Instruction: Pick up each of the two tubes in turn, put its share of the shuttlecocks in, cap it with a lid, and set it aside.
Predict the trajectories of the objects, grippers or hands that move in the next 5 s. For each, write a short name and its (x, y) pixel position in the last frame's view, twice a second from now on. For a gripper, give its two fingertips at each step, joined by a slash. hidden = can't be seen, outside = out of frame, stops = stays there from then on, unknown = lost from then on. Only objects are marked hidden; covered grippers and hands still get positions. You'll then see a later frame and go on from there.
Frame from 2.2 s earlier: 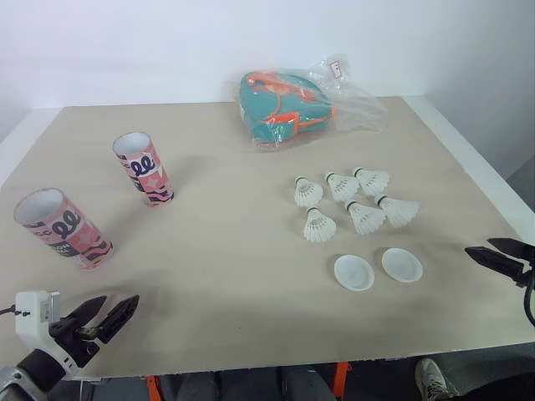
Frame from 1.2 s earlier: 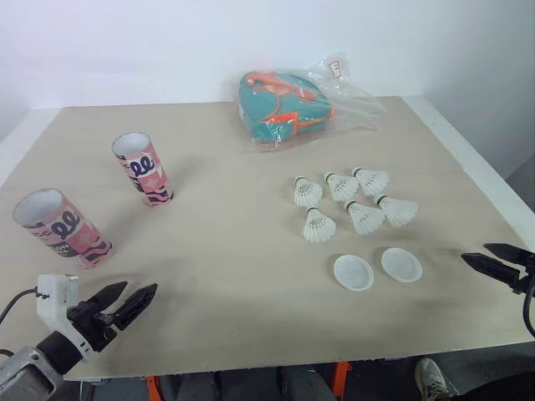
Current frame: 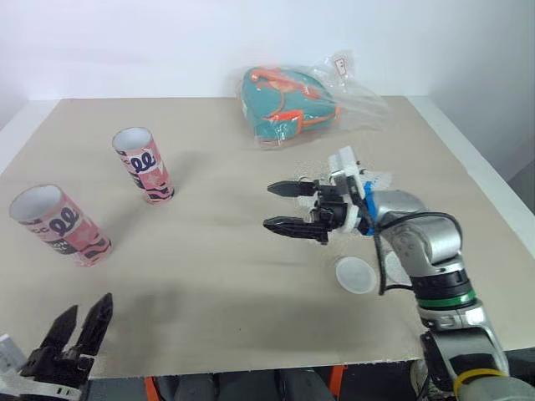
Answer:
pink shuttlecock tube: (61, 225) (59, 224) (55, 222) (55, 218) (54, 214) (49, 216) (83, 228) (160, 247) (176, 247) (193, 247) (206, 246)
white shuttlecock: hidden (319, 226) (317, 226) hidden hidden hidden hidden (321, 227) (327, 227) (332, 228) (335, 228)
white shuttlecock: (310, 191) (308, 191) (306, 191) (307, 191) (308, 191) (308, 191) (310, 191) (311, 191) (317, 192) (322, 193) (325, 194)
white shuttlecock: hidden (343, 186) (341, 186) (342, 186) (343, 186) (343, 186) (345, 186) (346, 187) (352, 188) (358, 190) (361, 190)
round white plastic lid: (356, 275) (354, 274) (353, 274) (353, 275) (354, 275) (354, 275) (355, 275) (356, 277) (361, 278) (365, 278) (368, 279)
left gripper: (78, 304)/(110, 292) (45, 286)/(83, 272) (53, 256)/(92, 249) (56, 243)/(97, 236) (59, 232)/(99, 225) (55, 230)/(95, 224) (88, 244)/(122, 246) (166, 262)/(183, 281) (179, 261)/(192, 281) (191, 260)/(200, 281) (201, 261)/(207, 282)
right gripper: (262, 223)/(267, 188) (245, 227)/(253, 192) (242, 233)/(253, 196) (244, 235)/(254, 197) (246, 236)/(256, 199) (248, 238)/(257, 200) (255, 235)/(264, 197) (269, 231)/(280, 194) (279, 244)/(295, 212) (290, 257)/(310, 231) (299, 261)/(324, 240)

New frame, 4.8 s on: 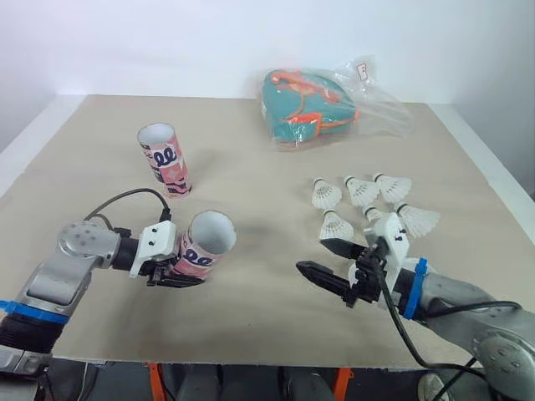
pink shuttlecock tube: (203, 246) (210, 246) stops
white shuttlecock: (335, 228) (334, 228) (333, 228) (343, 225) (345, 221) (331, 211) (271, 191) (250, 208) hidden hidden hidden
left gripper: (199, 259)/(206, 281) (205, 263)/(210, 285) (206, 265)/(210, 287) (206, 266)/(210, 287) (206, 266)/(210, 287) (206, 266)/(210, 287) (206, 265)/(210, 287) (206, 265)/(211, 287) stops
right gripper: (296, 265)/(319, 241) (303, 255)/(330, 239) (305, 246)/(333, 232) (316, 237)/(346, 225) (331, 230)/(347, 225) (322, 220)/(336, 217) (275, 209)/(287, 202) (260, 225)/(268, 206) (273, 228)/(273, 190) (295, 207)/(316, 189) (298, 207)/(320, 192)

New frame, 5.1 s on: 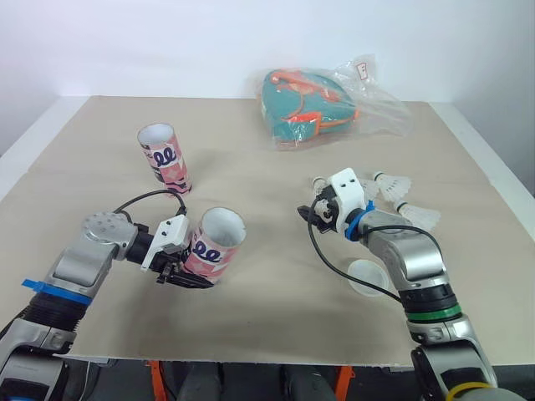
pink shuttlecock tube: (214, 246) (213, 246) (213, 245) (216, 245) (217, 245) (217, 245) (219, 245) (222, 246) stops
white shuttlecock: (325, 193) hidden (308, 179) (277, 181) (263, 188) (257, 208) (241, 225) (229, 231) (233, 232) stops
left gripper: (210, 264)/(215, 286) (209, 263)/(214, 285) (210, 262)/(215, 284) (211, 261)/(217, 283) (212, 262)/(217, 284) (212, 262)/(217, 284) (214, 263)/(219, 284) (217, 263)/(222, 285) stops
right gripper: (298, 208)/(319, 193) (301, 197)/(317, 188) (302, 188)/(311, 183) (280, 198)/(293, 190) (268, 206)/(283, 195) (260, 227)/(275, 209) (279, 234)/(291, 204) (325, 243)/(340, 211) (364, 256)/(389, 236) (369, 243)/(396, 229) (363, 237)/(387, 228)

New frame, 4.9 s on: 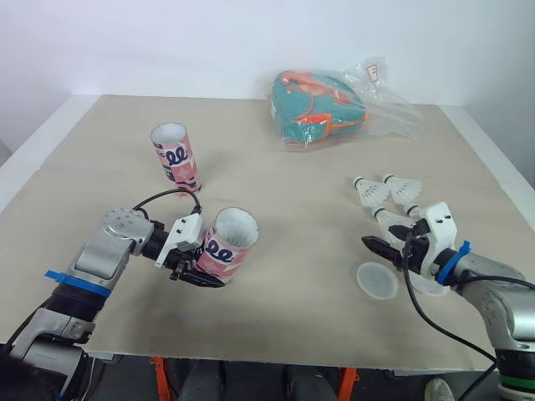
pink shuttlecock tube: (227, 246) (227, 246) (227, 246) (227, 246) (227, 246) (228, 246) (229, 245) (230, 245) (232, 243) (236, 241) (238, 239)
white shuttlecock: (393, 225) (363, 218) (340, 218) (320, 214) (301, 207) (283, 200) (260, 207) (241, 224) (239, 227) (244, 223) (245, 221)
white shuttlecock: (371, 192) (363, 192) (354, 191) (353, 190) (353, 190) (353, 190) (354, 190) hidden hidden (354, 190) (353, 190)
left gripper: (221, 264)/(226, 286) (221, 264)/(226, 286) (221, 264)/(226, 285) (222, 263)/(227, 285) (222, 263)/(227, 285) (223, 263)/(228, 285) (224, 263)/(229, 284) (224, 262)/(229, 284) (226, 261)/(231, 283) (231, 258)/(234, 280) (233, 257)/(236, 279)
right gripper: (362, 238)/(389, 228) (365, 231)/(374, 229) (350, 227)/(359, 224) (337, 220)/(345, 217) (321, 214)/(327, 209) (305, 207)/(309, 201) (281, 215)/(283, 206) (264, 227)/(262, 200) (257, 227)/(253, 192) (242, 230)/(239, 217) (238, 234)/(235, 229)

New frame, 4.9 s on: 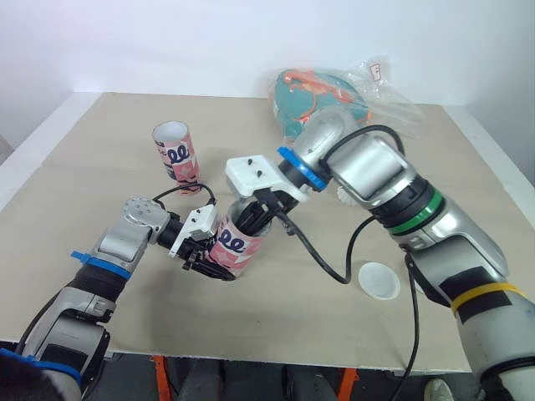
pink shuttlecock tube: (237, 239) (238, 239) (239, 240) (240, 241) (241, 241) (263, 243) (282, 244) (288, 243) (288, 244) (286, 248) (285, 249)
white shuttlecock: (245, 221) (245, 222) (246, 223) (248, 223) (250, 224) (268, 225) (284, 226) (292, 225) (291, 226) (289, 230) hidden
round white plastic lid: (380, 281) (379, 281) (379, 282) (379, 282) (379, 282) (378, 280) (377, 279) (377, 279) (376, 271) (358, 246) (329, 238)
left gripper: (232, 257)/(236, 279) (233, 258)/(238, 280) (234, 258)/(239, 280) (235, 258)/(240, 280) (235, 258)/(240, 280) (263, 260)/(270, 282) (287, 260)/(296, 283) (293, 259)/(302, 282) (292, 260)/(301, 283) (290, 266)/(297, 288) (289, 266)/(296, 289)
right gripper: (237, 234)/(233, 229) (243, 233)/(240, 228) (248, 230)/(245, 225) (251, 224)/(248, 218) (254, 217)/(251, 211) (314, 242)/(313, 221) (366, 265)/(365, 232) (377, 277)/(376, 250) (370, 259)/(371, 253) (350, 231)/(353, 225) (318, 223)/(318, 216)

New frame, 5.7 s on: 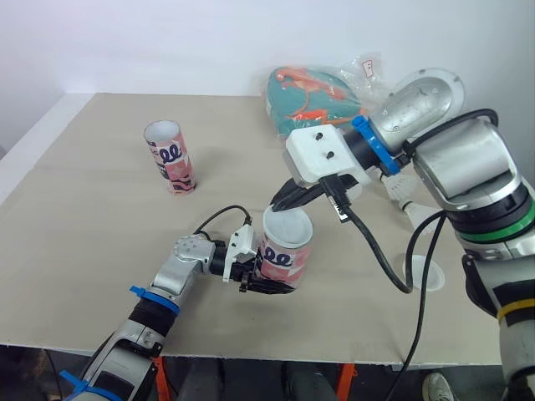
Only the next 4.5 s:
right gripper: (273, 211)/(270, 204) (278, 217)/(275, 211) (281, 220)/(277, 213) (279, 224)/(272, 207) (276, 230)/(264, 199) (274, 235)/(257, 192) (275, 239)/(263, 208) (278, 243)/(272, 229) (277, 243)/(274, 237) (275, 239)/(272, 233)

